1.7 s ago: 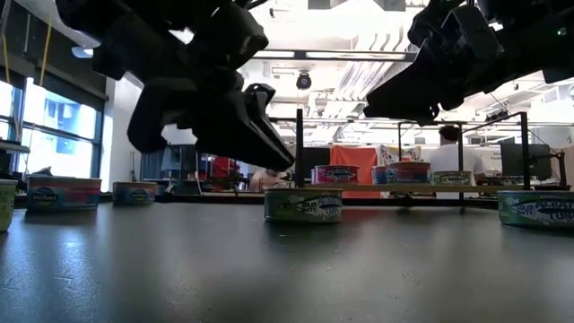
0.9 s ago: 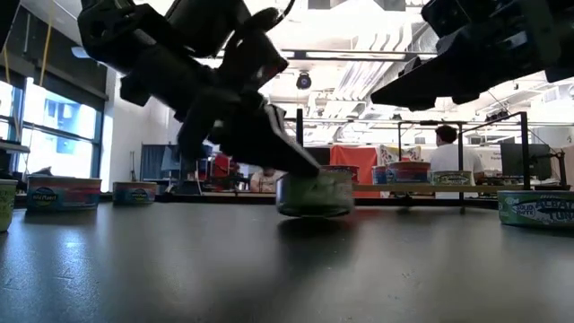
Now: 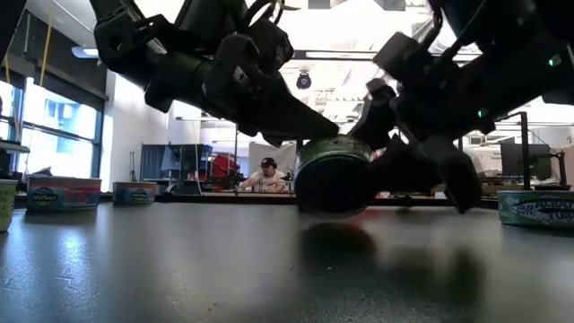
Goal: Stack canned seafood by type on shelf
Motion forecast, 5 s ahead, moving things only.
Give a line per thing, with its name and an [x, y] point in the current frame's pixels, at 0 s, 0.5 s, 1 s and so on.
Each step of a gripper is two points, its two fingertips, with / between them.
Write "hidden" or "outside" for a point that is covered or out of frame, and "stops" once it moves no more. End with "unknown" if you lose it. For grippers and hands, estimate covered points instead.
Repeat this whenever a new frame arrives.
green albacore tuna can: [334, 177] [406, 160] [479, 144] [472, 161] [474, 172] [476, 177] stops
left gripper: [333, 137]/[338, 130] [331, 140]/[336, 134] [330, 144]/[334, 137] [330, 144]/[334, 137] [331, 143]/[334, 137] [330, 140]/[333, 134] [297, 135]/[300, 131] [278, 130]/[282, 125] [264, 124]/[269, 119] [221, 88]/[226, 83] [211, 63]/[216, 57]
right gripper: [361, 182]/[346, 139] [422, 168]/[413, 134] [484, 154]/[479, 128] [472, 172]/[472, 149] [472, 172]/[471, 161] [457, 156]/[454, 151] [422, 140]/[415, 135] [432, 123]/[426, 117] [453, 104]/[449, 98] [499, 60]/[495, 53] [536, 24]/[531, 18]

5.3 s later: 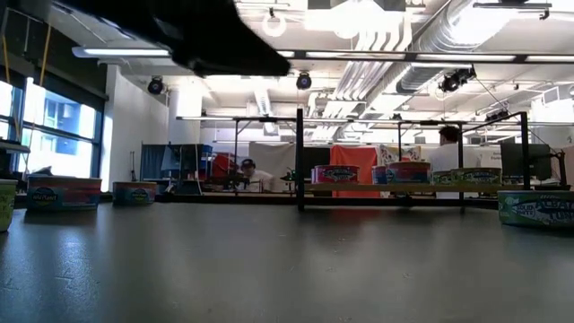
red albacore tuna can: hidden [343, 204] [339, 203] [334, 203] [330, 203] [327, 205] [332, 204] [340, 198] [355, 180] [368, 161] [354, 117]
left gripper: [284, 74]/[290, 66] [284, 118]/[289, 113] [296, 138]/[300, 134] [310, 153]/[314, 149] [322, 172]/[327, 168] [330, 140]/[335, 133] [329, 202]/[337, 189] [339, 183]/[343, 177] [346, 152]/[351, 145] [310, 152]/[314, 149] [273, 183]/[278, 178]
right gripper: outside [389, 124]/[384, 116] [399, 115]/[393, 107] [411, 104]/[405, 96] [416, 101]/[411, 93] [413, 120]/[407, 112] [396, 159]/[386, 146] [384, 174]/[365, 149] [374, 189]/[363, 143] [387, 160]/[379, 129] [358, 121]/[355, 101]

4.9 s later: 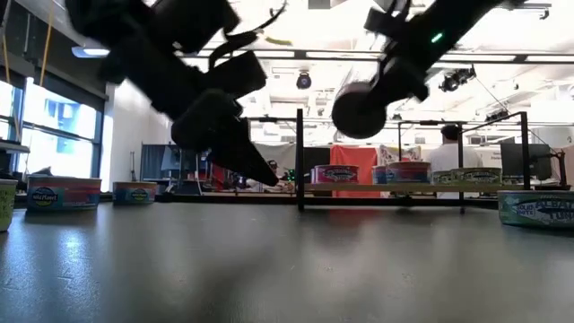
red albacore tuna can: [360, 110] [330, 143] [333, 154] [332, 157] stops
light green can: [5, 205] [5, 205] [5, 205] [5, 205] [5, 205] [5, 205] [5, 205] [7, 206] [12, 206] [18, 207] [21, 207]
left gripper: [273, 186]/[278, 180] [275, 173]/[280, 167] [276, 171]/[281, 166] [277, 138]/[282, 132] [278, 104]/[283, 99] outside outside outside outside outside [132, 171]/[139, 166]
right gripper: [363, 113]/[361, 92] [338, 151]/[332, 135] [342, 162]/[335, 146] [325, 136]/[319, 122] [307, 109]/[303, 98] [359, 58]/[355, 50] [418, 17]/[413, 12] outside outside outside outside

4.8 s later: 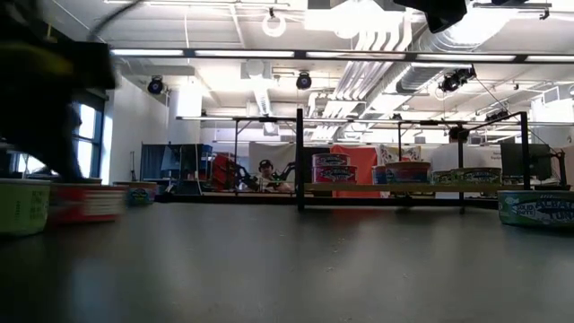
red albacore tuna can: [84, 204] [212, 204] [264, 205] [273, 205] [300, 176] [335, 134] [358, 117] [343, 144] [336, 154] stops
left gripper: [74, 183]/[81, 179] [220, 153]/[227, 147] [264, 181]/[277, 167] [262, 202]/[273, 189] [290, 168]/[297, 159] [329, 122]/[335, 115] [361, 106]/[366, 102] [348, 136]/[353, 133] [342, 142]/[346, 138] [345, 131]/[350, 126] [352, 104]/[358, 99]
right gripper: outside [395, 10]/[388, 3] [393, 19]/[387, 11] [391, 27]/[386, 18] [415, 32]/[410, 25] [453, 44]/[449, 38] [480, 63]/[476, 57] [479, 65]/[474, 58] [479, 65]/[474, 58] [494, 85]/[489, 78] [530, 135]/[526, 128]

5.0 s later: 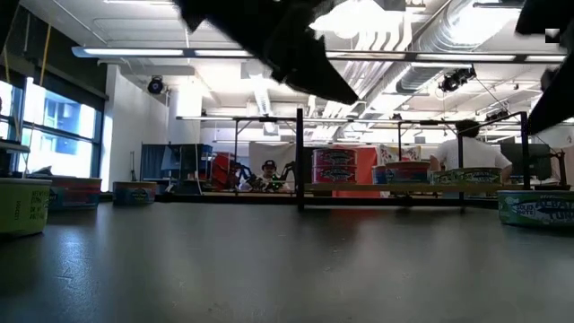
blue and pink seafood can: [64, 194] [64, 194] [64, 194] [72, 194] [111, 195] [151, 196] [174, 197] [247, 199] [308, 186] [321, 180] [323, 177]
left gripper: [352, 104]/[358, 99] [263, 123]/[269, 118] [174, 142]/[180, 137] [108, 155]/[114, 150] [134, 144]/[139, 139] [160, 132]/[165, 127] [158, 176]/[174, 168] [246, 183]/[254, 176] [317, 153]/[323, 145] [328, 138]/[334, 130] [327, 128]/[331, 120]
right gripper: [530, 135]/[526, 128] [492, 129]/[487, 121] [454, 122]/[448, 114] [424, 118]/[417, 109] [424, 123]/[417, 113] [424, 128]/[417, 118] [378, 119]/[385, 99] [346, 127]/[339, 112] [345, 163]/[335, 138] [343, 174]/[340, 142] [339, 176]/[344, 141]

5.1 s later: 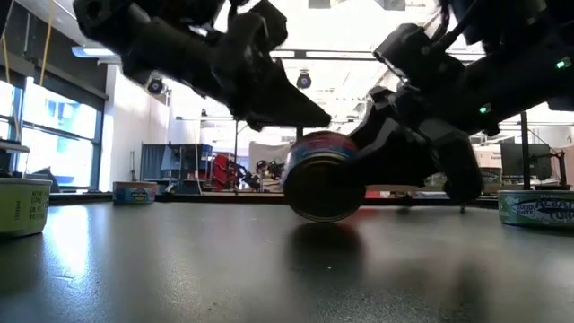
blue and pink seafood can: [324, 177] [364, 146] [394, 127] [390, 150] [391, 153] [391, 156] stops
green albacore tuna can: [540, 209] [540, 209] [540, 209] [540, 209] [540, 209] [540, 209] [540, 209] [540, 209] [540, 209] [531, 209] [508, 209]
left gripper: [326, 127]/[331, 118] [327, 139]/[331, 131] [328, 150]/[332, 142] [328, 148]/[333, 141] [329, 146]/[333, 139] [330, 144]/[334, 137] stops
right gripper: [338, 177]/[344, 141] [370, 147]/[375, 120] [392, 131]/[399, 110] [385, 160]/[394, 138] [382, 147]/[385, 135] [381, 139]/[379, 135] [390, 144]/[387, 141] [383, 122]/[379, 118] [376, 100]/[371, 95] [386, 101]/[381, 97] [424, 140]/[417, 135]

